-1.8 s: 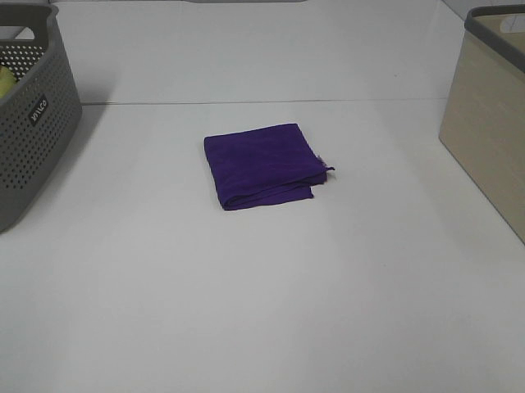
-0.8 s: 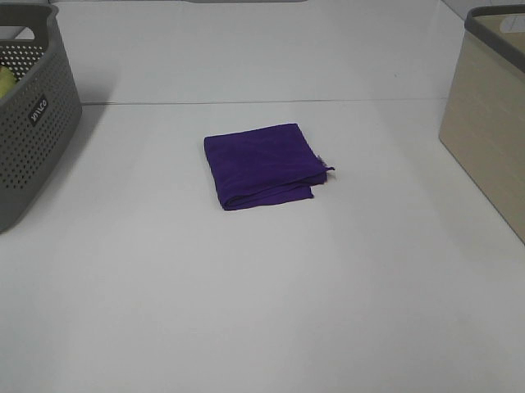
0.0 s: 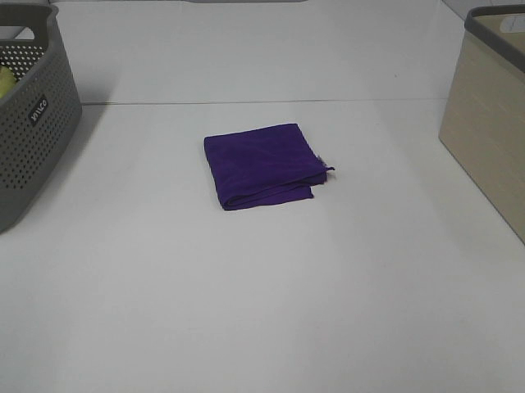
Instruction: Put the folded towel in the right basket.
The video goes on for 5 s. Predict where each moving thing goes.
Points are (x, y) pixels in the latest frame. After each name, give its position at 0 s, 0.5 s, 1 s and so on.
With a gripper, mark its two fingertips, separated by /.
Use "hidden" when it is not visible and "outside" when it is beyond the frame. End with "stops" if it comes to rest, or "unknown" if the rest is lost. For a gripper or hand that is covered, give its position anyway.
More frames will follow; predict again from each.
folded purple towel: (264, 166) (264, 166) (264, 166) (264, 166) (264, 166) (264, 166) (264, 166) (264, 166) (264, 166) (233, 169) (187, 178)
black robot gripper: outside outside outside outside outside (362, 84)/(433, 108) (291, 126)/(348, 137) (296, 147)/(347, 155) (294, 152)/(345, 161) (252, 164)/(287, 167) (212, 182)/(228, 176)

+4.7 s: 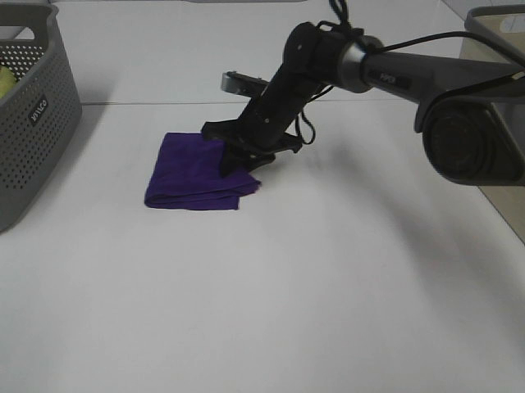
folded purple towel: (201, 173) (174, 183) (189, 112) hidden hidden hidden hidden hidden hidden hidden hidden
black robot gripper: (224, 174)/(243, 171) (201, 188)/(214, 181) (199, 90)/(212, 83) outside outside outside outside outside outside outside outside

